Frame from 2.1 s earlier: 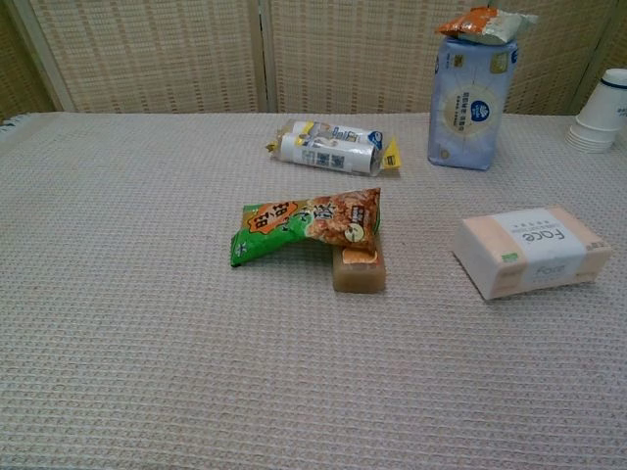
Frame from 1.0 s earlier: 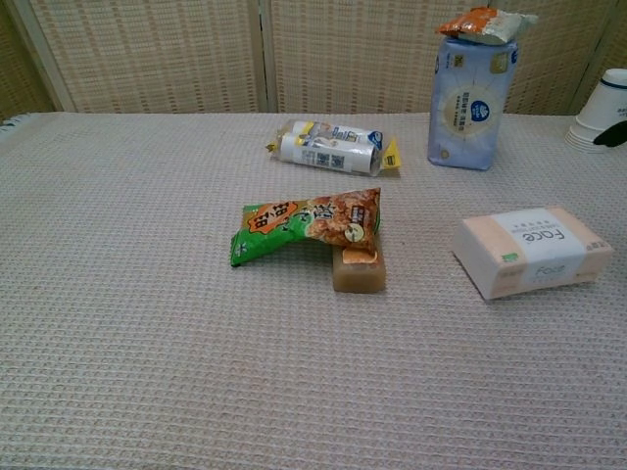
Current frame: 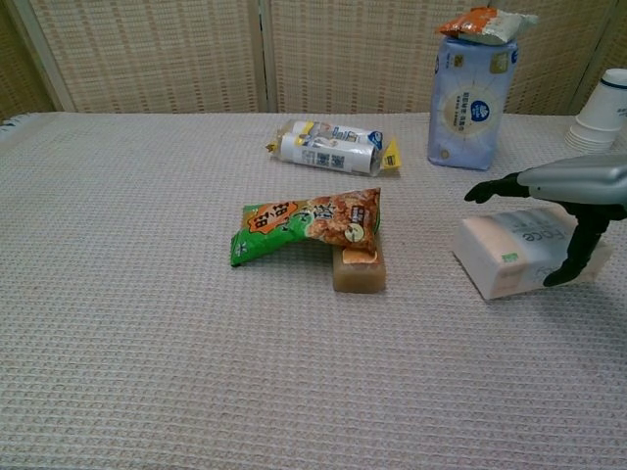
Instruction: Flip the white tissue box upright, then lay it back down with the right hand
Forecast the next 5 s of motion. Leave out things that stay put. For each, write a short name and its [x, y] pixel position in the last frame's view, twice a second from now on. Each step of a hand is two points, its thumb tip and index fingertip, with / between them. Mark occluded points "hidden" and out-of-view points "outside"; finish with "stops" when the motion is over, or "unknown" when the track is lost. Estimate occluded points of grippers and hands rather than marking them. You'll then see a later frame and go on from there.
white and peach tissue pack: [532, 252] [533, 253] [538, 258] [530, 228] [542, 192] [565, 202] [559, 225] [580, 230] [589, 234] [591, 235] [595, 235]
right robot hand: [545, 284]/[464, 199] [528, 290]/[457, 208] [520, 289]/[469, 226] [516, 246]/[483, 182] [540, 185]/[532, 124] [571, 191]/[561, 137] [564, 224]/[552, 165] [595, 231]/[576, 170] [611, 235]/[583, 170] [613, 245]/[575, 167] [621, 229]/[589, 149]

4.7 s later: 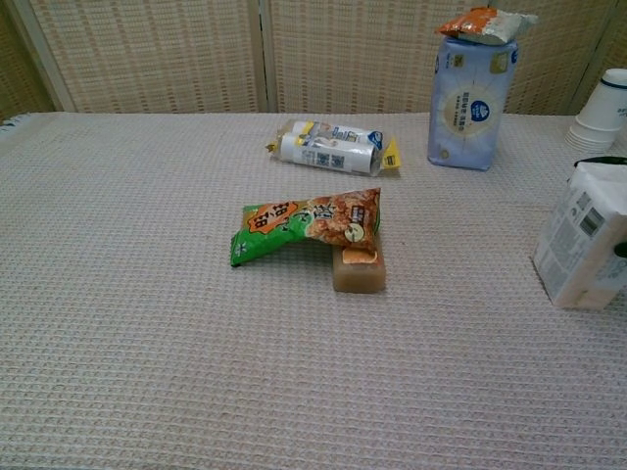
white and peach tissue pack: [595, 235] [595, 235] [596, 235] [596, 235] [596, 235] [596, 235] [596, 235] [596, 232] [595, 226] [586, 212] [556, 171]
right robot hand: [614, 250]/[574, 165] [625, 215]/[599, 139] [625, 179]/[595, 107] [625, 193]/[584, 119] [625, 214]/[572, 138] [625, 221]/[564, 145] [625, 222]/[570, 158] [625, 223]/[578, 168] [625, 220]/[581, 167] [621, 207]/[577, 152] [602, 170]/[567, 111]

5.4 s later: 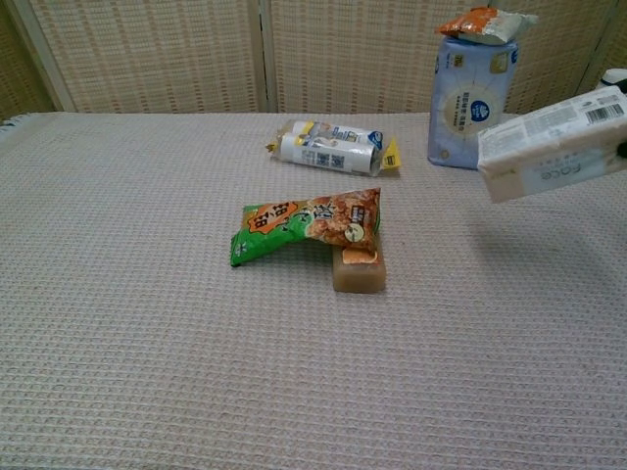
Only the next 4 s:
white and peach tissue pack: [558, 144] [516, 211] [529, 232] [550, 247] [564, 253] [573, 254] [586, 254] [594, 258] [597, 259]
right robot hand: [617, 150]/[584, 95] [570, 216]/[542, 162] [582, 243]/[545, 187] [604, 263]/[561, 207] [617, 271]/[572, 214] [625, 273]/[580, 215] [625, 277]/[583, 209] [625, 281]/[586, 202] outside

